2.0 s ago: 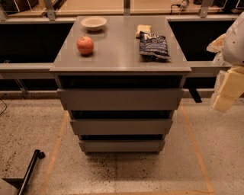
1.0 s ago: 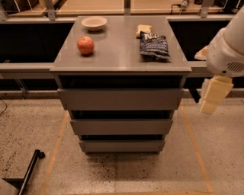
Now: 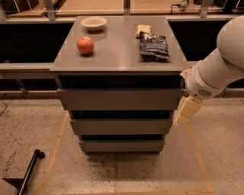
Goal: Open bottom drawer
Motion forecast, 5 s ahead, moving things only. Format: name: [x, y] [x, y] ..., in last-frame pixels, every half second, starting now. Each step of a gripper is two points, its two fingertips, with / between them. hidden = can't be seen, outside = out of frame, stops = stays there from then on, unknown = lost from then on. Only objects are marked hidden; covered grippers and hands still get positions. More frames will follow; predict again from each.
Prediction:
robot gripper with yellow fingers: [179, 125]/[181, 74] [166, 133]/[169, 85] [156, 144]/[158, 98] [149, 148]/[152, 106] [148, 150]/[152, 108] [147, 154]/[152, 114] [146, 156]/[151, 120] [145, 158]/[151, 122] [144, 160]/[149, 126] [143, 162]/[149, 129] [141, 164]/[147, 131]

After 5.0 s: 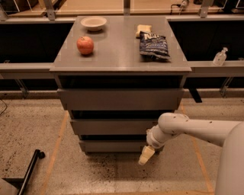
gray drawer: [122, 133] [122, 133] [122, 133] [122, 133] [122, 133] [122, 133] [122, 133] [122, 133] [122, 133] [122, 137] [122, 141]
robot gripper with yellow fingers: [141, 164]/[147, 131] [140, 165]/[146, 135] [139, 165]/[146, 136] [139, 165]/[146, 137] [139, 165]/[146, 137] [138, 163]/[145, 137] [138, 161]/[145, 137] [137, 160]/[145, 138] [135, 159]/[145, 139] [137, 157]/[143, 143] [138, 156]/[141, 146]

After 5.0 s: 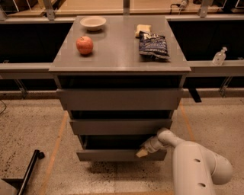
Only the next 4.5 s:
gray drawer: [122, 141] [122, 141] [122, 141] [122, 143] [122, 146] [122, 150] [122, 155] [122, 158] [122, 159] [122, 160]
robot gripper with yellow fingers: [138, 156]/[141, 146] [137, 157]/[141, 146] [137, 158]/[141, 146] [136, 161]/[142, 148] [136, 169]/[142, 152] [137, 174]/[142, 157] [138, 176]/[143, 161] [139, 179]/[144, 164] [139, 182]/[145, 166] [138, 184]/[146, 168]

